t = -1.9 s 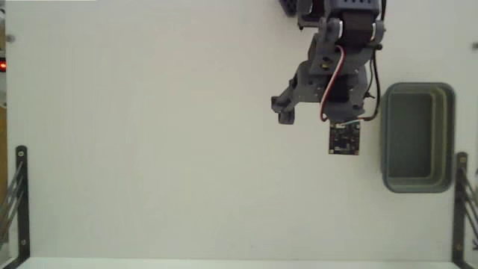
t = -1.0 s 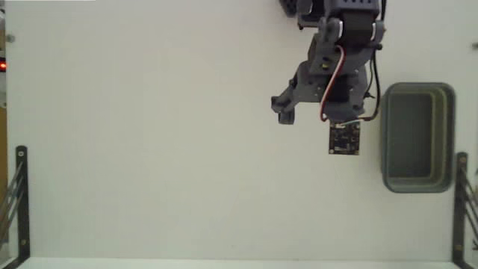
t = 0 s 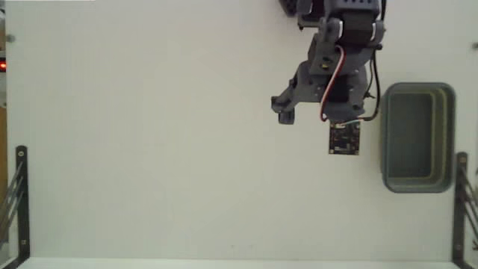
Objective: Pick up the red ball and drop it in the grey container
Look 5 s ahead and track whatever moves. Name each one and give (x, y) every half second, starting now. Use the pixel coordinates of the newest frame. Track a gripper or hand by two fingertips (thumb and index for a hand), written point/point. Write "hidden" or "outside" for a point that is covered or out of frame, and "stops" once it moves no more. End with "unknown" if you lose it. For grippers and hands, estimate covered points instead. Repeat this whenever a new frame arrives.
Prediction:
red ball: hidden hidden hidden hidden hidden hidden hidden hidden (212, 63) (199, 93) (199, 93)
human hand: outside outside outside outside outside outside outside outside (230, 62)/(189, 69) (227, 81)/(169, 101) outside

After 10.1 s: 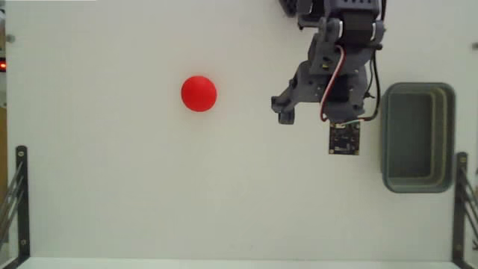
gripper: (326, 115)/(325, 54) (326, 115)/(325, 54) (326, 115)/(325, 54) (326, 115)/(325, 54) (326, 115)/(325, 54) (313, 115)/(318, 55) (294, 111)/(309, 54) (275, 105)/(300, 51) (257, 96)/(291, 48) (242, 86)/(283, 43) (234, 79)/(279, 40)

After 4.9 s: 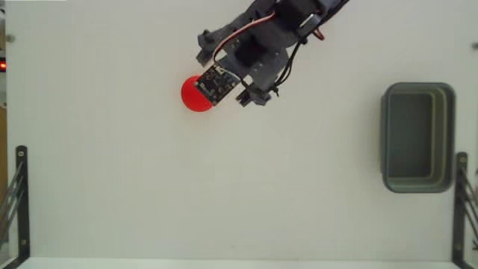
gripper: (234, 78)/(279, 40) (232, 77)/(278, 39) (232, 77)/(278, 39) (232, 77)/(278, 39) (232, 78)/(277, 40) (223, 88)/(269, 49) (214, 97)/(261, 58) (212, 100)/(259, 60) stops

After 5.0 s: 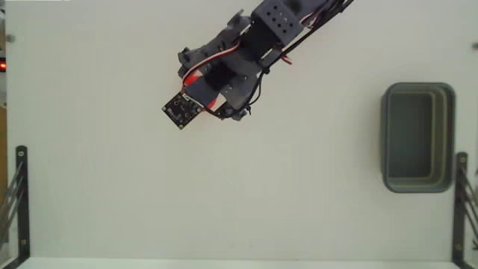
gripper: (210, 98)/(257, 59) (210, 98)/(257, 59) (204, 104)/(252, 65) (203, 104)/(251, 65) (199, 100)/(249, 63) (200, 101)/(249, 63) (200, 101)/(249, 63) (200, 101)/(249, 63) (197, 103)/(246, 66) stops

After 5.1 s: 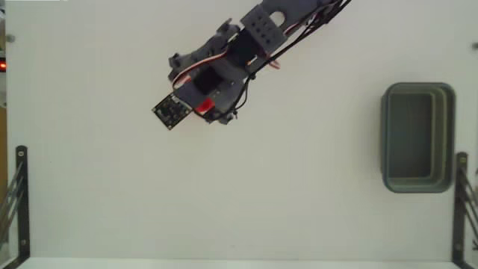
gripper: (198, 103)/(245, 68) (199, 103)/(245, 68) (199, 103)/(244, 70) (199, 103)/(244, 70) (199, 104)/(243, 71) (199, 104)/(243, 71) (199, 104)/(241, 73) (199, 104)/(239, 74) (198, 105)/(237, 76) (198, 105)/(235, 78) (198, 105)/(233, 79)

